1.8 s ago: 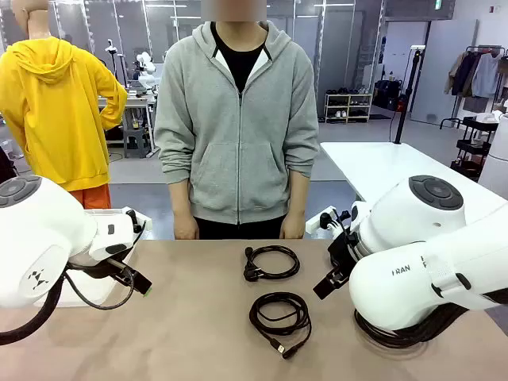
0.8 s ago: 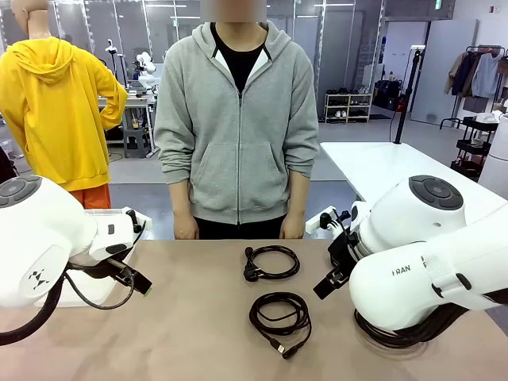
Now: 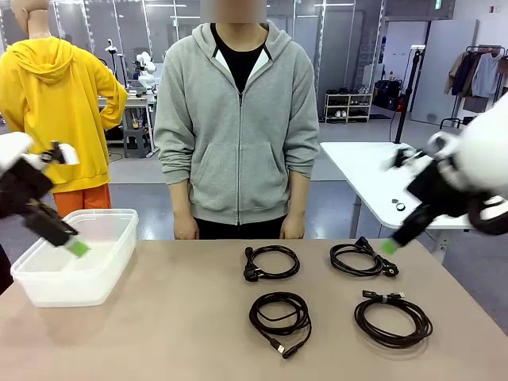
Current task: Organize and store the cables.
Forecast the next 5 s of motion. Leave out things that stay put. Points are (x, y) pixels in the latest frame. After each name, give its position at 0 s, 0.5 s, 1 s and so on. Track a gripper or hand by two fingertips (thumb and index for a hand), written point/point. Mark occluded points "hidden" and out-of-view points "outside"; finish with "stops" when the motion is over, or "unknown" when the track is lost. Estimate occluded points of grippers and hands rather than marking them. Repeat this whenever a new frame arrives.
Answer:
coiled black power cable: (271, 264) (271, 264) (271, 264) (271, 264) (267, 247) (260, 220) (298, 202) (338, 187) (343, 177) (353, 174) (352, 172)
hand on the left: (197, 239)/(191, 246) (196, 239)/(191, 246) (193, 239)/(188, 247) (182, 239)/(176, 247) (180, 240)/(175, 249) (187, 244)/(183, 253) (252, 237)/(246, 247) (331, 224)/(327, 233) (394, 197)/(401, 199) (382, 170)/(388, 172) (363, 154)/(368, 157)
hand on the right: (282, 237)/(288, 245) (281, 237)/(288, 245) (261, 226)/(266, 232) (245, 242)/(255, 246) (246, 237)/(258, 242) (251, 203)/(260, 210) (291, 185)/(301, 191) (331, 173)/(341, 177) (336, 165)/(345, 168) (354, 155)/(362, 160) (353, 147)/(360, 154)
robot's left gripper: (80, 253)/(73, 236) outside outside stops
robot's right gripper: (405, 233)/(387, 251) outside/(505, 261) outside outside outside outside (506, 228)/(491, 243) (446, 215)/(421, 217) (441, 217)/(415, 218) (436, 219)/(410, 221) (407, 233)/(381, 238)

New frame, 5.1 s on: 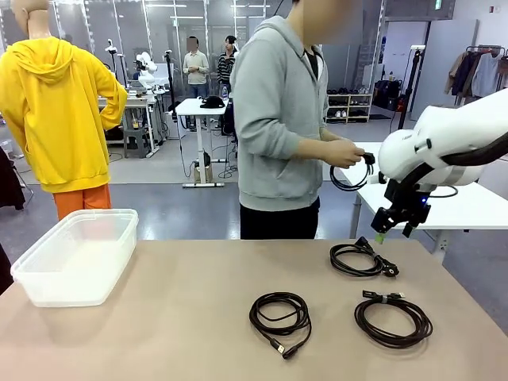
coiled black power cable: (352, 171) (332, 174) (318, 175) (314, 171) (325, 173) (333, 175) (341, 173) (331, 171) (329, 171) (321, 170) (316, 168)
coiled black power cable: (363, 258) (363, 258) (363, 258) (363, 258) (363, 256) (364, 246) (368, 222) (368, 225) (347, 221) (280, 227) (231, 251)
hand on the left: (359, 151)/(364, 154) (325, 164)/(329, 171) (308, 163)/(312, 169) (303, 156)/(308, 166) (316, 156)/(319, 160) (326, 152)/(329, 157) (327, 154)/(331, 157) (324, 149)/(328, 156) (326, 148)/(330, 152) outside outside
hand on the right: (352, 145)/(358, 152) (318, 154)/(329, 157) (302, 154)/(310, 157) (299, 150)/(307, 154) (314, 148)/(320, 156) (326, 148)/(334, 157) (328, 149)/(338, 159) (328, 147)/(335, 155) (329, 145)/(336, 152) outside outside
robot's right gripper: (406, 237)/(379, 242) (398, 252)/(372, 255) (392, 254)/(365, 256) (378, 258)/(376, 258) (378, 257)/(375, 257) (384, 248)/(379, 248) (392, 222)/(386, 221) (393, 223)/(386, 223) (369, 217)/(363, 216) (304, 218)/(297, 219) (257, 237)/(250, 238)

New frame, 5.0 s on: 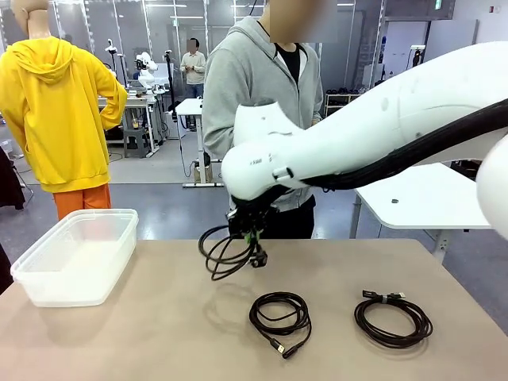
coiled black power cable: (231, 251) (214, 277) (214, 282) (214, 287) stops
hand on the left: outside (321, 141)/(327, 146) (322, 140)/(329, 145) (324, 139)/(330, 144) (321, 143)/(328, 147) outside (330, 146)/(335, 150) (332, 148)/(337, 153) (330, 152)/(334, 159) (331, 151)/(335, 161) (332, 148)/(336, 157)
hand on the right: outside (326, 136)/(334, 141) (327, 135)/(335, 141) (328, 135)/(336, 141) (327, 136)/(336, 141) outside (329, 141)/(336, 145) (327, 142)/(333, 147) (328, 147)/(334, 154) (331, 148)/(335, 156) (333, 150)/(335, 160)
robot's right gripper: (257, 237)/(250, 238) (238, 267)/(231, 268) (240, 277)/(224, 280) (243, 273)/(221, 276) (249, 266)/(217, 270) (280, 218)/(250, 222) (346, 206)/(322, 209) (426, 192)/(410, 200) (470, 213)/(457, 223) stops

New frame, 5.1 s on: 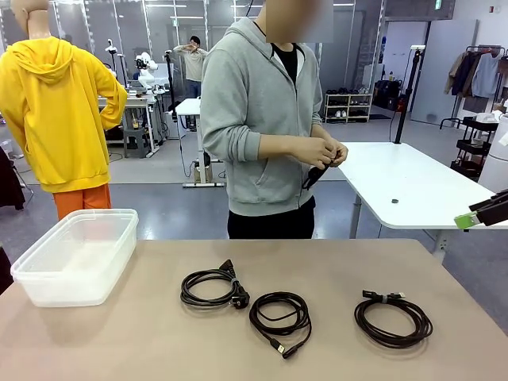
coiled black power cable: (318, 167) (322, 166) (326, 165) (329, 167) (332, 169) (333, 171) (334, 184) (334, 209) (336, 234) (338, 259) (340, 274)
hand on the left: (333, 147)/(336, 156) (334, 150)/(338, 157) (335, 153)/(340, 158) (339, 156)/(344, 161) (344, 159)/(348, 163) (341, 164)/(344, 171) (330, 179)/(329, 193) (322, 205)/(318, 215) (320, 229)/(316, 240) (319, 253)/(315, 264) (314, 261)/(311, 271)
hand on the right: (333, 150)/(335, 160) (333, 148)/(337, 157) (333, 147)/(338, 153) (340, 151)/(343, 157) (346, 155)/(349, 162) (347, 160)/(349, 166) (346, 174)/(350, 181) (340, 194)/(347, 202) (335, 202)/(341, 210) (331, 210)/(334, 219) (329, 218)/(330, 226)
robot's left gripper: outside (135, 211)/(121, 201) (188, 239)/(167, 229) (183, 228)/(161, 219) (254, 229)/(220, 229) (263, 226)/(225, 230) (258, 234)/(224, 245) (253, 254)/(221, 262) (251, 274)/(220, 279) (253, 273)/(222, 278) (247, 279)/(228, 282)

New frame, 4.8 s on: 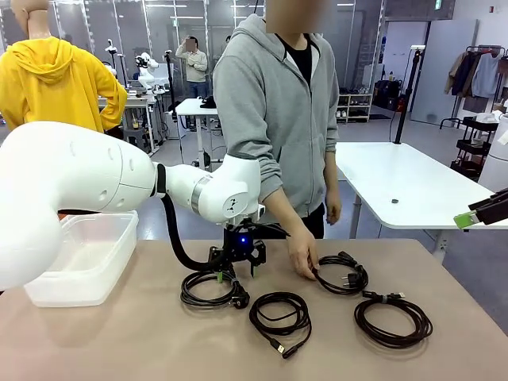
coiled black power cable: (214, 287) (214, 287) (217, 286) (209, 258) (202, 234) (201, 234) (155, 211) (96, 208) (65, 224) (78, 242) (91, 260)
coiled black USB cable: (280, 321) (280, 321) (280, 321) (280, 321) (280, 321) (280, 321) (280, 321) (280, 321) (276, 308) (266, 274) (256, 240)
hand on the left: (317, 268)/(314, 279) (309, 251)/(306, 260) (233, 246)/(226, 256) (243, 243)/(237, 252) (247, 239)/(242, 248) (261, 237)/(255, 243) (280, 234)/(276, 242) (284, 264)/(280, 274) (280, 283)/(273, 295) (275, 254)/(266, 263) (271, 224)/(259, 232)
hand on the right: (329, 215)/(330, 224) (330, 221)/(330, 230) (325, 226)/(327, 235) (324, 227)/(327, 236) (328, 229)/(329, 237) (344, 234)/(346, 241) (347, 235)/(350, 243) (338, 234)/(340, 241) (326, 232)/(329, 239) (321, 234)/(325, 240) (315, 235)/(321, 240)
robot's left gripper: (253, 274)/(222, 279) (245, 280)/(232, 283) (242, 282)/(235, 283) (242, 274)/(236, 275) (231, 228)/(224, 228) (231, 231)/(224, 231) (194, 202)/(187, 200) (114, 197)/(108, 196) (97, 220)/(91, 219) (111, 239)/(96, 239) (115, 240)/(93, 240)

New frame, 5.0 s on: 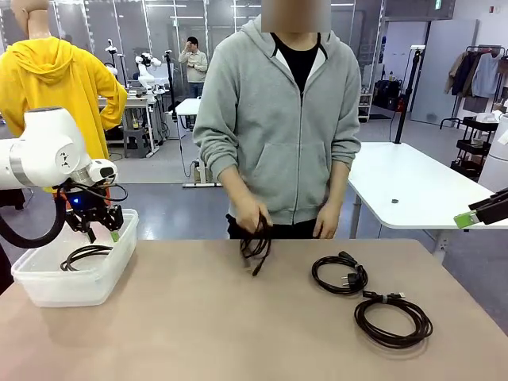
coiled black USB cable: (256, 240) (316, 171) (341, 157) (350, 159) (338, 167) (338, 158) (343, 152) (352, 148) hidden hidden hidden
hand on the left: (271, 224)/(259, 232) (310, 162)/(313, 176) (337, 155)/(343, 166) (354, 161)/(361, 169) (340, 167)/(350, 179) (345, 157)/(352, 167) (354, 151)/(359, 159) (365, 148)/(370, 154) (371, 144)/(375, 150) (374, 140)/(378, 145) (376, 137)/(379, 142)
hand on the right: (315, 235)/(321, 240) (330, 172)/(326, 182) (343, 156)/(345, 167) (351, 153)/(361, 163) (343, 160)/(354, 166) (346, 151)/(355, 155) (353, 146)/(362, 149) (364, 142)/(372, 145) (367, 140)/(375, 144) (369, 137)/(377, 140) (371, 135)/(379, 138)
robot's left gripper: (115, 240)/(93, 240) (118, 237)/(87, 239) (118, 237)/(87, 239) (118, 237)/(87, 239) (121, 223)/(92, 222) (88, 225)/(72, 215) (48, 256)/(44, 238) stops
robot's right gripper: (469, 211)/(457, 222) (469, 211)/(457, 222) (469, 211)/(457, 222) (469, 211)/(457, 222) (469, 211)/(456, 222) (469, 211)/(456, 222) (469, 211)/(456, 222) (469, 211)/(456, 222) (469, 211)/(456, 222) (468, 211)/(456, 223) (450, 206)/(435, 223)

